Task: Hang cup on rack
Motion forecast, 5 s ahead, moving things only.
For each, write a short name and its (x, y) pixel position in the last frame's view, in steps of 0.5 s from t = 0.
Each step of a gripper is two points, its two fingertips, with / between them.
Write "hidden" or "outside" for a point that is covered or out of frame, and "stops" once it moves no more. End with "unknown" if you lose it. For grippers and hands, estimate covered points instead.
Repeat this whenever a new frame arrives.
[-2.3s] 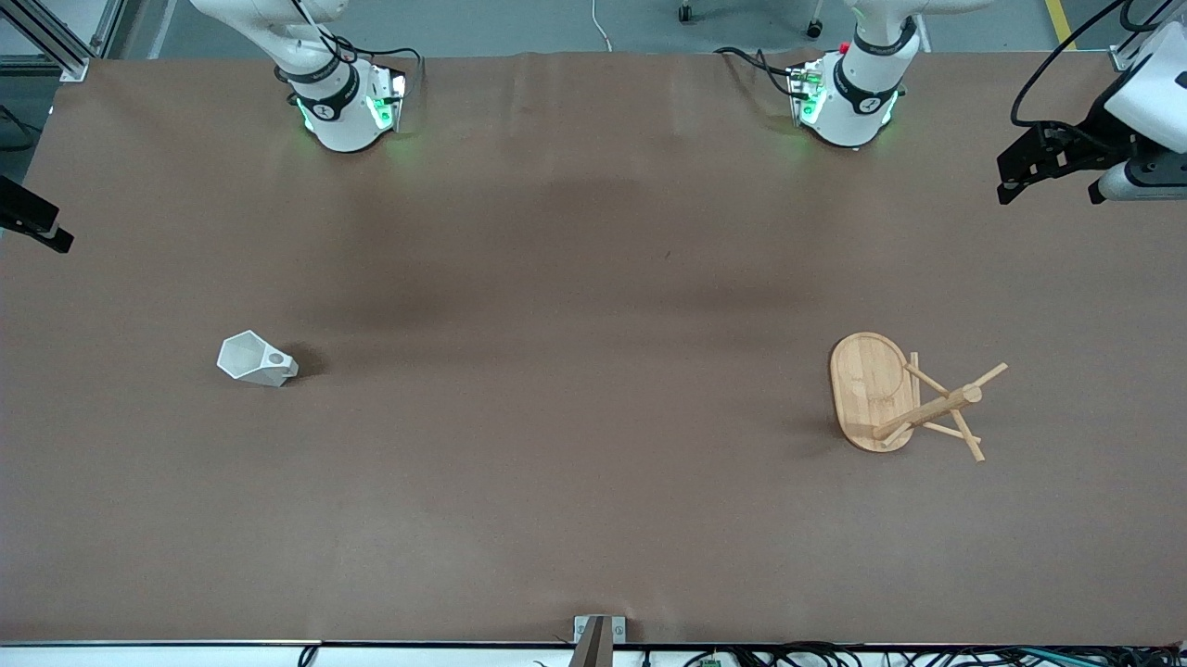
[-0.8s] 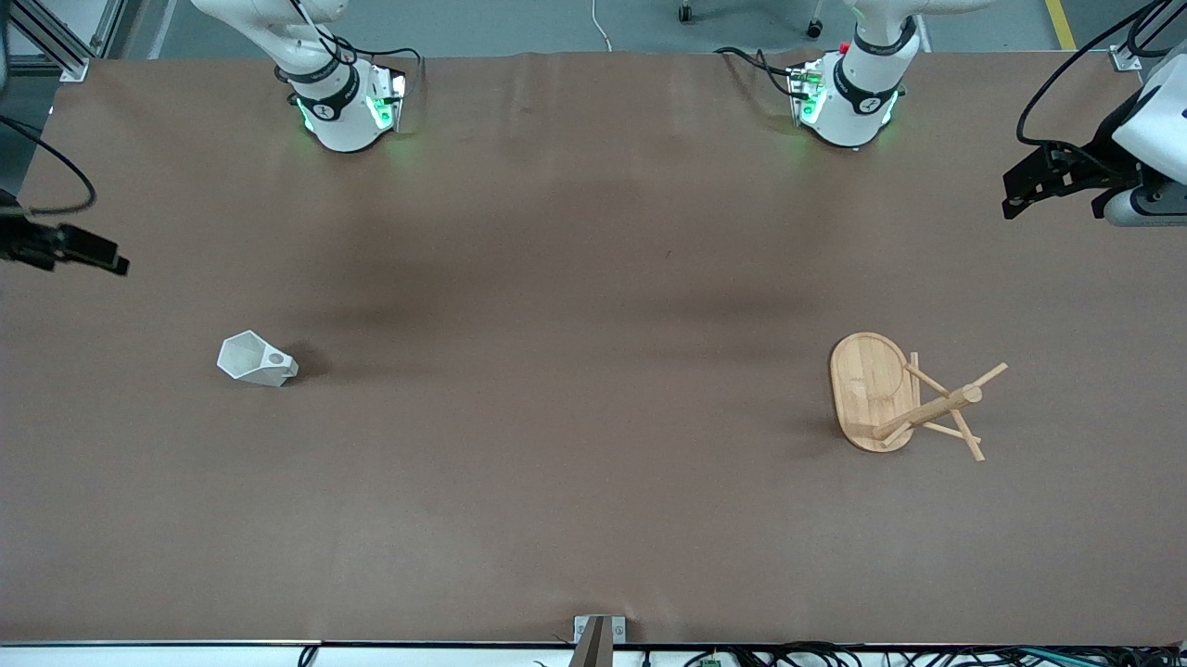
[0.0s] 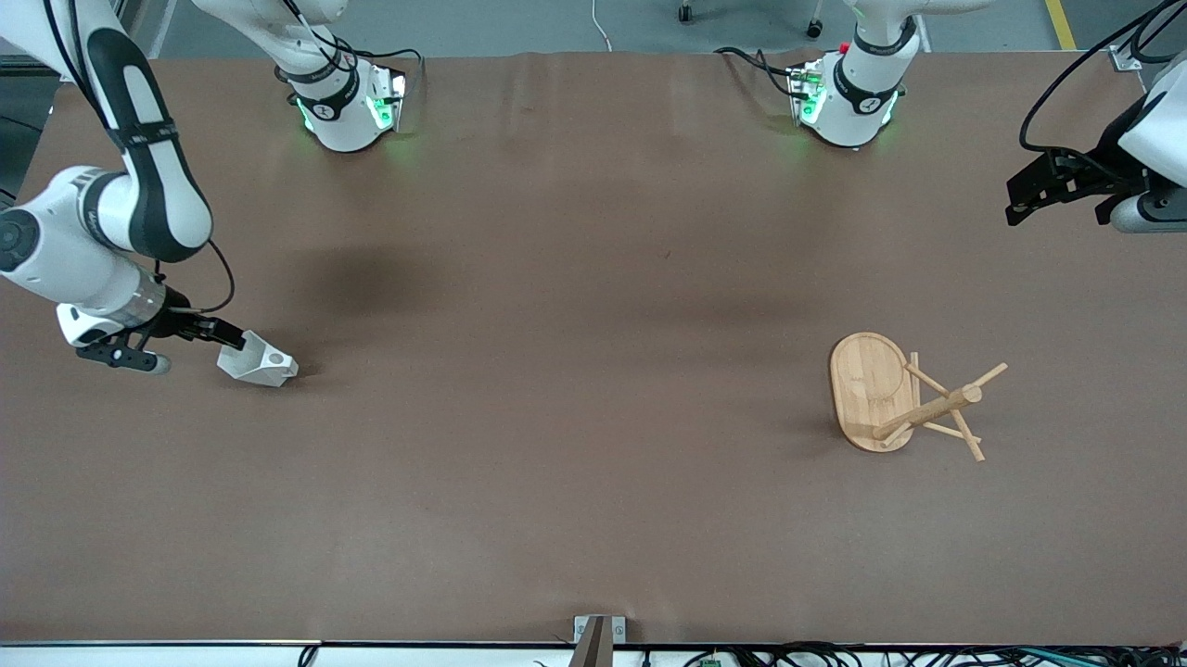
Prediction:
white faceted cup: (256, 359) (256, 359) (258, 358) (261, 341) (352, 313) (440, 272) (503, 246) (536, 235) (543, 230) stops
robot's left gripper: (1012, 219)/(1095, 217) (1012, 219)/(1095, 218) (1010, 232)/(1092, 230) (1010, 235)/(1092, 233) (1012, 235)/(1094, 233) (904, 226)/(982, 239) (695, 216)/(757, 251) (615, 165)/(662, 217) (553, 153)/(592, 209) (539, 191)/(571, 246) (544, 204)/(567, 249)
robot's right gripper: (191, 334)/(237, 343) (216, 345)/(250, 353) (233, 352)/(237, 353) (221, 338)/(225, 339) (331, 310)/(335, 311) (437, 273)/(439, 272) (496, 245)/(497, 244) (529, 238)/(529, 237) stops

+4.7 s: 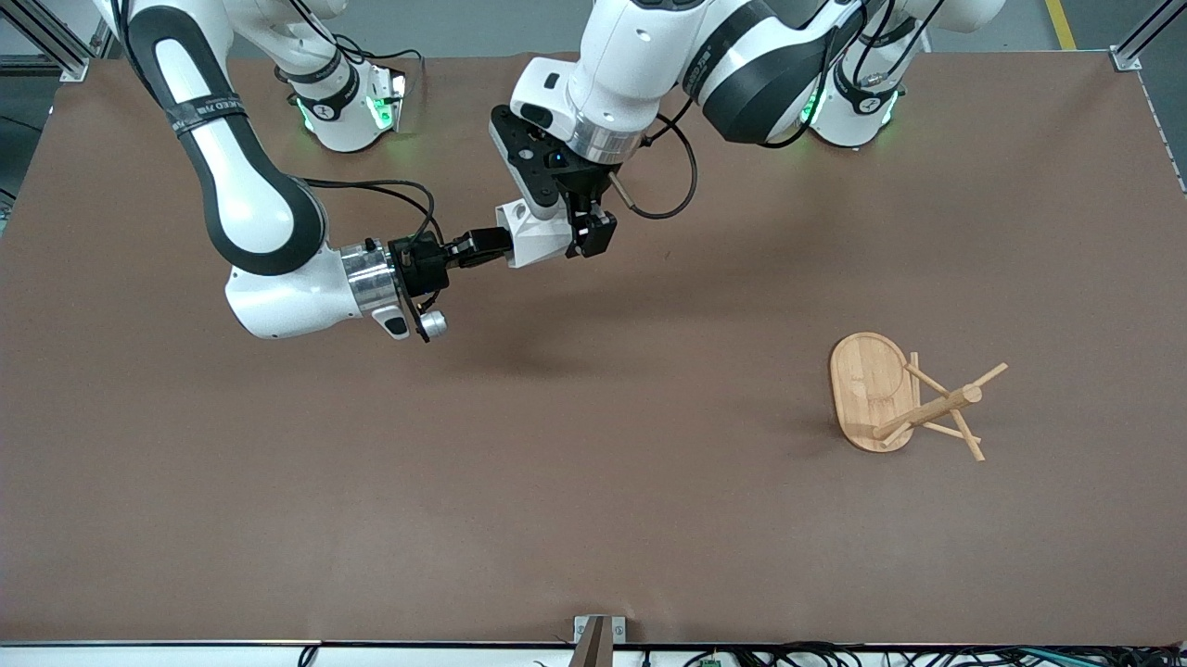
white faceted cup: (543, 230) (545, 230) (565, 242) (629, 266) (694, 289) (759, 313) (811, 346) (849, 356) (860, 358) (874, 365) (889, 372)
robot's left gripper: (541, 198)/(571, 253) (545, 205)/(567, 249) (564, 214)/(588, 258) (608, 227)/(637, 270) (706, 254)/(753, 290) (747, 275)/(802, 295) (796, 319)/(846, 332) (835, 325)/(882, 340) (850, 329)/(897, 344) (857, 338)/(904, 353) (874, 343)/(919, 358)
robot's right gripper: (535, 233)/(536, 232) (537, 233)/(537, 232) (525, 238)/(529, 233) (379, 297)/(402, 293) (195, 325)/(244, 328) (61, 262)/(125, 273) (6, 224)/(77, 240) stops

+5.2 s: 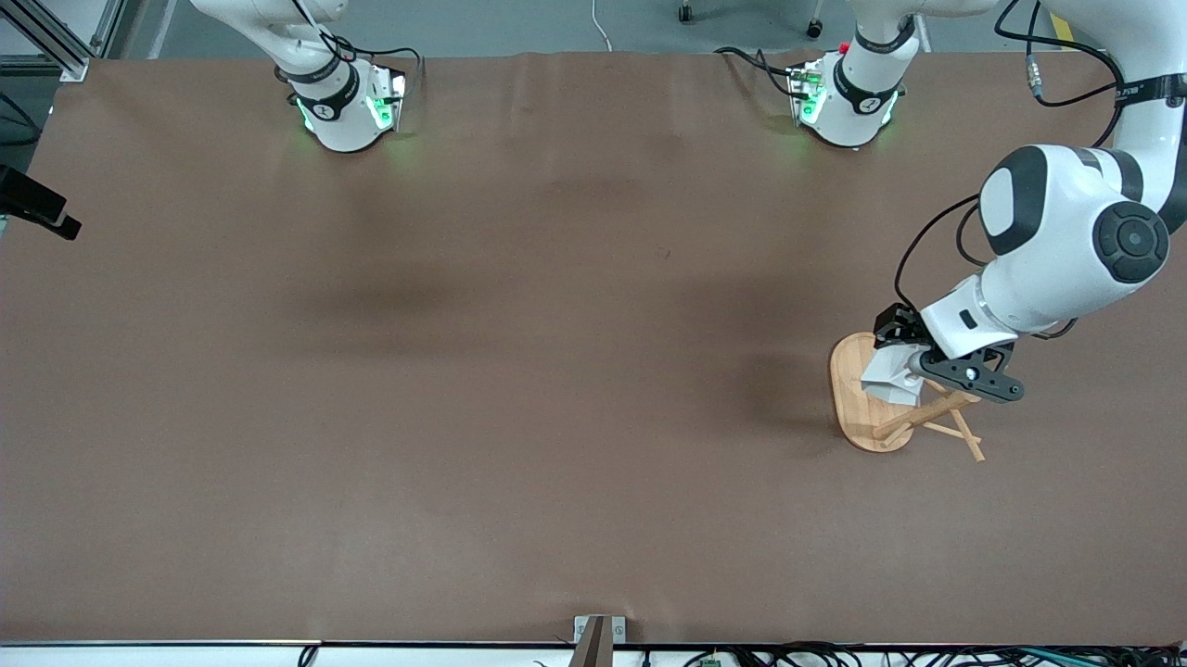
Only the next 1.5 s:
white faceted cup: (894, 374) (899, 383) (907, 402) (909, 403)
robot's left gripper: (882, 345)/(927, 361) (897, 356)/(948, 372) (917, 344)/(980, 354) (975, 296)/(1048, 297)

